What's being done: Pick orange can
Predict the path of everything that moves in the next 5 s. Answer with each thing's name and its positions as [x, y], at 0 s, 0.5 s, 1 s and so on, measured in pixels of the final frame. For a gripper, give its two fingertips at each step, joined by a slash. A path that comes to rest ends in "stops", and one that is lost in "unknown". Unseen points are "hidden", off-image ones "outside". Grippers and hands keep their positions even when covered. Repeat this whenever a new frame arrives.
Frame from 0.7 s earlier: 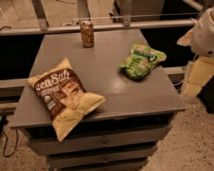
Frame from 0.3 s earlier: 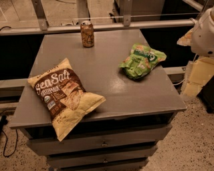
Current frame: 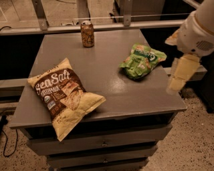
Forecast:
orange can: [88, 34] [88, 34] [88, 34] [88, 34] [88, 34] [88, 34] [88, 34] [88, 34] [88, 34] [89, 33] [93, 33]
robot gripper: [171, 93]/[166, 42] [139, 78]/[142, 39] [123, 68]/[131, 35] [114, 60]/[125, 31] [104, 52]/[118, 28] [94, 45]/[110, 26] [86, 41]/[103, 27] [81, 41]/[97, 27] [76, 40]/[92, 27] [79, 37]/[87, 30] [85, 35]/[92, 29]

